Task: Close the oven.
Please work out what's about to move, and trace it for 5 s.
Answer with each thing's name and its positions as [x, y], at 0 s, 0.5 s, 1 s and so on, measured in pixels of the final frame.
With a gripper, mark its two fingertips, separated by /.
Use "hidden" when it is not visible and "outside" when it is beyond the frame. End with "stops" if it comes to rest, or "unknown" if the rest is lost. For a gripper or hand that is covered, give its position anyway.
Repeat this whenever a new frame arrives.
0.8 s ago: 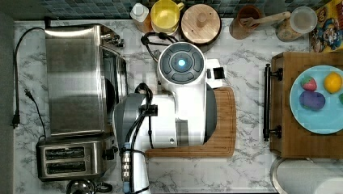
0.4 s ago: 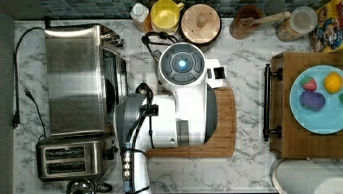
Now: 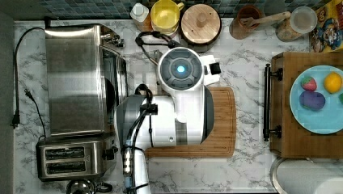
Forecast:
glass oven door with metal handle: [148, 88] [148, 88] [148, 88] [148, 88] [148, 88] [148, 88] [148, 88] [148, 88] [148, 88] [146, 88] [139, 88]
gripper: [181, 84]/[176, 82] [178, 84]/[174, 83] [183, 83]/[179, 82] [181, 81]/[177, 81] [181, 83]/[178, 82] [176, 87]/[173, 87] [174, 89]/[171, 89] [170, 91]/[167, 91] [170, 92]/[167, 91] [167, 92]/[164, 91] [155, 88]/[150, 89]

